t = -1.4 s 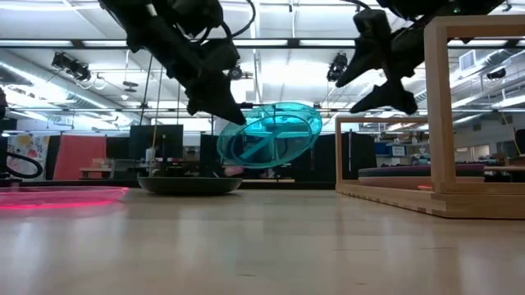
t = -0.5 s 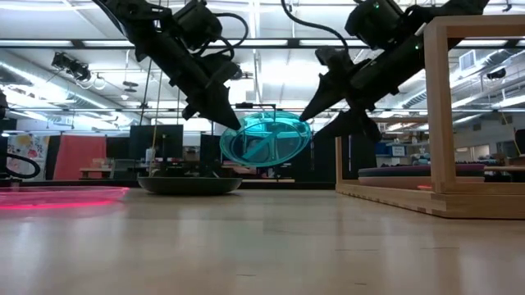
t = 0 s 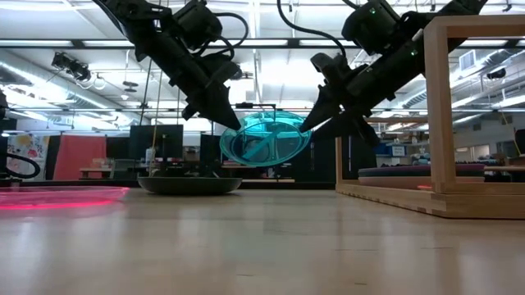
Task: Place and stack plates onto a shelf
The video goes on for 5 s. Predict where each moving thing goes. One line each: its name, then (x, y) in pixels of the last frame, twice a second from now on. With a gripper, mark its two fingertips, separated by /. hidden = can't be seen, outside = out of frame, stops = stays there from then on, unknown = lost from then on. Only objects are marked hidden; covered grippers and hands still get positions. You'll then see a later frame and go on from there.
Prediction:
translucent teal plate: (266, 138) (266, 138) (267, 137) (271, 133) (287, 120) (334, 107) (414, 106) (470, 103) (491, 106) (493, 132) (488, 156)
robot's right gripper: (300, 130)/(307, 139) (304, 135)/(305, 136) (304, 135)/(305, 135) (309, 141)/(310, 141) (315, 124)/(315, 124) (360, 106)/(360, 106) (450, 106)/(450, 106) (507, 106)/(507, 106) outside outside (523, 135)/(523, 136)

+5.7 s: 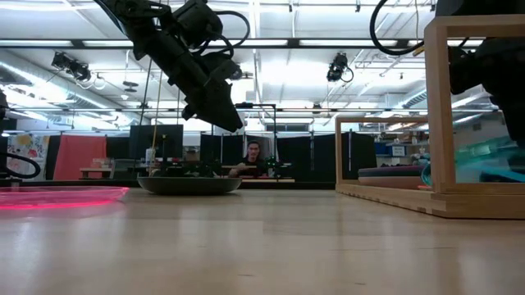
dark green plate: (189, 185) (189, 185) (189, 185) (189, 185) (190, 185) (190, 185) (191, 185) (197, 182) (211, 164) (229, 137) (248, 112)
robot's left gripper: (235, 130)/(240, 126) (235, 130)/(240, 126) (225, 139)/(228, 136) (192, 154)/(190, 155) (193, 158)/(191, 160) (196, 178)/(194, 183) (193, 188)/(191, 193) (200, 186)/(200, 186) (217, 169)/(217, 169) (233, 135)/(233, 136) (245, 117)/(245, 118)
robot's right gripper: (518, 138)/(520, 141) (503, 137)/(510, 144) (481, 136)/(490, 143) (454, 124)/(464, 136) (451, 122)/(460, 134) (450, 121)/(459, 134) (446, 119)/(455, 132) (421, 101)/(430, 118) (387, 90)/(398, 106) (362, 70)/(374, 87) (314, 54)/(324, 74)

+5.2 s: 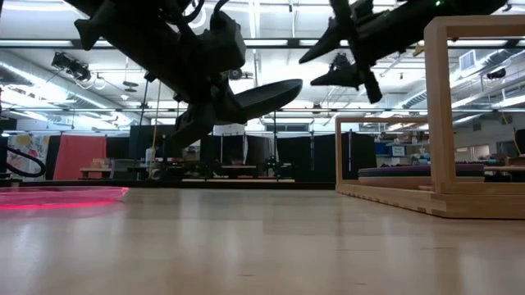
dark green plate: (256, 102) (259, 101) (263, 97) (269, 87) (275, 78) (303, 70) (354, 71) (398, 106) (417, 126) (421, 136) (421, 143)
robot's left gripper: (245, 117)/(245, 118) (245, 118)/(245, 118) (245, 116)/(245, 119) (249, 110)/(246, 120) (250, 106)/(245, 124) (250, 106)/(245, 124) (250, 106)/(245, 124) (250, 107)/(245, 125) stops
robot's right gripper: (301, 61)/(312, 81) (289, 86)/(300, 104) (291, 92)/(296, 100) (294, 96)/(295, 97) (301, 90)/(303, 91) (334, 73)/(335, 74) (389, 78)/(390, 79) (447, 110)/(449, 111) (462, 120)/(465, 121) (461, 130)/(464, 130) (460, 130)/(465, 131)

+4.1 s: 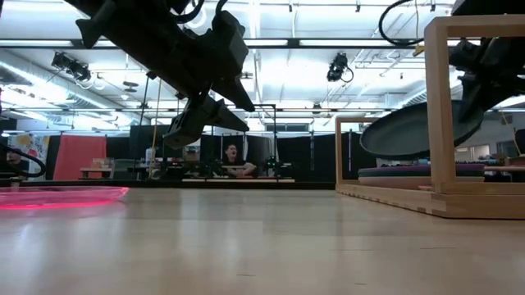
dark green plate: (421, 130) (421, 137) (421, 144) (422, 152) (421, 166) stops
robot's left gripper: (253, 110)/(247, 128) (253, 110)/(247, 128) (253, 110)/(247, 128) (253, 110)/(247, 128) (253, 110)/(247, 128) (253, 109)/(247, 128) (249, 104)/(245, 122) (262, 68)/(259, 86) (236, 57)/(223, 64) (137, 68)/(127, 65) (115, 113)/(110, 110)
robot's right gripper: (461, 121)/(464, 122) (461, 130)/(464, 131) (460, 130)/(466, 131) (458, 129)/(468, 131) (454, 129)/(472, 132) stops

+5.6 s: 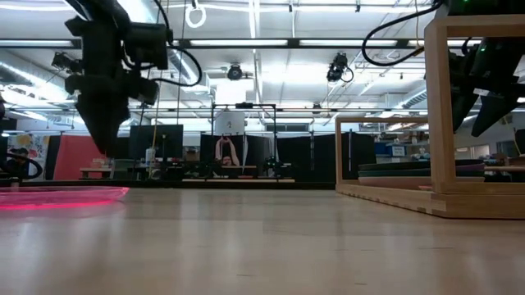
translucent pink plate: (51, 197) (51, 197) (51, 197) (51, 197) (51, 197) (51, 196) (52, 195) (94, 190) (220, 159) (259, 145) (272, 136)
robot's left gripper: (109, 153)/(104, 151) (98, 172)/(91, 170) (88, 183)/(80, 180) (86, 185)/(78, 182) (76, 194)/(67, 191) (74, 194)/(69, 192) (71, 192)/(71, 192) (90, 189)/(90, 189) (203, 154)/(203, 154) (245, 131)/(245, 131) (246, 129)/(246, 129)
robot's right gripper: (451, 132)/(474, 135) (451, 132)/(474, 135) (451, 132)/(474, 135) (451, 132)/(474, 135) (451, 132)/(474, 135) (451, 132)/(474, 135) (451, 132)/(474, 135) (427, 121)/(447, 131) (350, 83)/(362, 100) (316, 95)/(327, 108) (311, 104)/(321, 115)

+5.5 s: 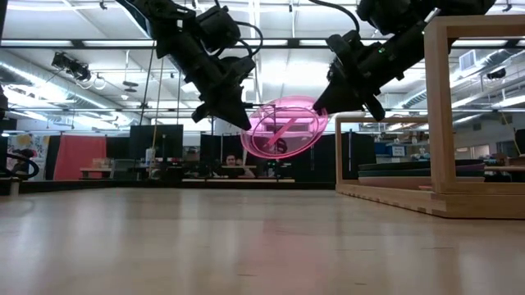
translucent pink plate: (285, 127) (285, 126) (287, 125) (298, 129) (346, 99) (410, 107) (476, 126) (495, 148) (490, 154) (487, 167) (484, 183)
robot's right gripper: (314, 108)/(318, 112) (317, 111)/(317, 111) (318, 114)/(318, 114) (330, 125)/(330, 125) (360, 100)/(361, 100) (474, 97)/(474, 97) (491, 114)/(491, 114) (503, 135)/(503, 135) (501, 138)/(501, 139) (498, 137)/(499, 140) (492, 137)/(494, 144)

